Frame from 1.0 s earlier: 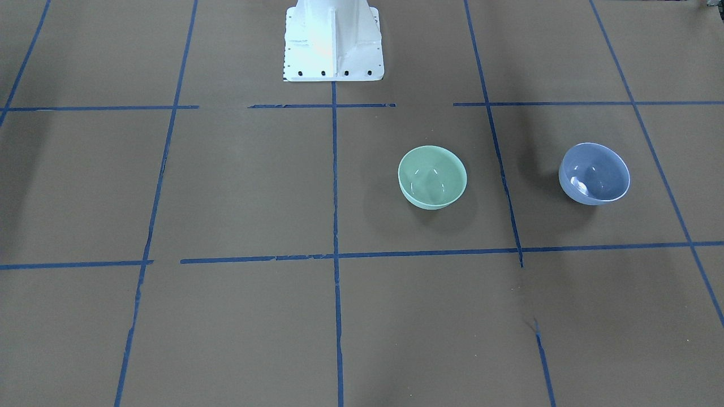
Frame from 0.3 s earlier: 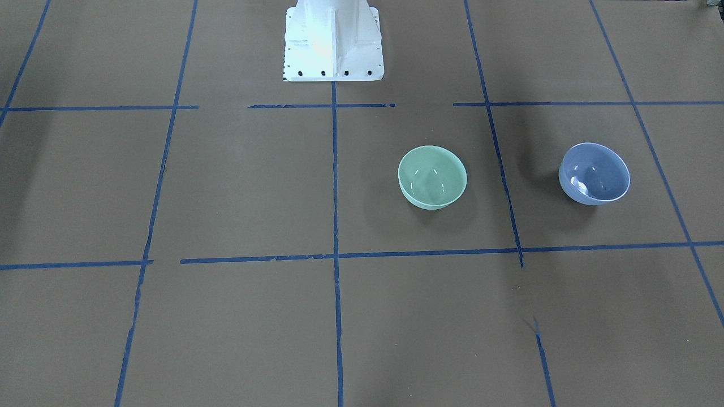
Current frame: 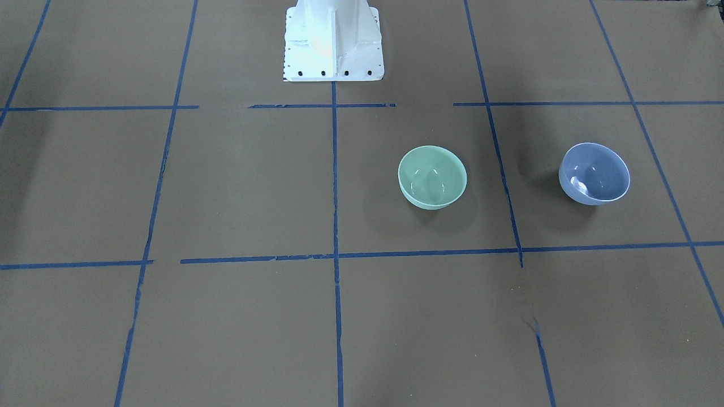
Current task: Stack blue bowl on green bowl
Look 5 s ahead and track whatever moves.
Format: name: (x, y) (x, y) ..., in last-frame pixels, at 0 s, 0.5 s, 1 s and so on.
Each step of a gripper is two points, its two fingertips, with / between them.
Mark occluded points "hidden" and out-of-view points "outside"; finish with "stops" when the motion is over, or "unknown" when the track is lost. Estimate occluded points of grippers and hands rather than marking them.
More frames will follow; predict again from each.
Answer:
blue bowl: (594, 174) (594, 174) (594, 174) (592, 173) (587, 169) (586, 157) (588, 132) (548, 119) (494, 138) (441, 158) (433, 165)
robot's left gripper: outside outside/(702, 148) (662, 163)/(627, 164) (634, 172)/(602, 174) (620, 176)/(607, 176) (602, 156)/(600, 156) (617, 132)/(615, 132) (568, 116)/(566, 116) (478, 139)/(477, 139) (460, 155)/(458, 155) (463, 156)/(461, 156)

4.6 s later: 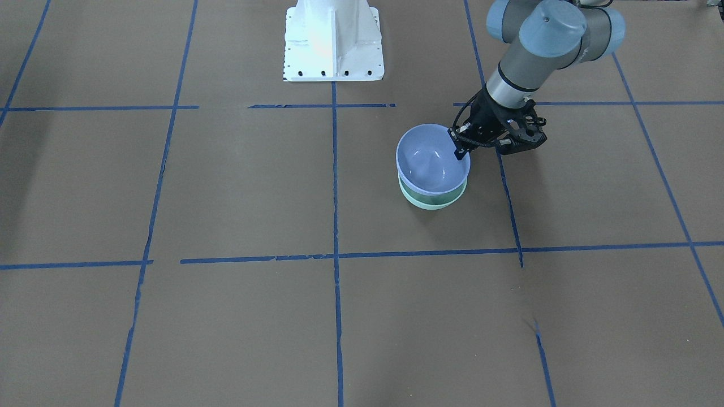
robot's left gripper: (460, 155)/(458, 156) (463, 156)/(461, 156) (474, 156)/(459, 159) (486, 151)/(451, 157) (551, 172)/(509, 171) (686, 172)/(639, 166) outside outside stops

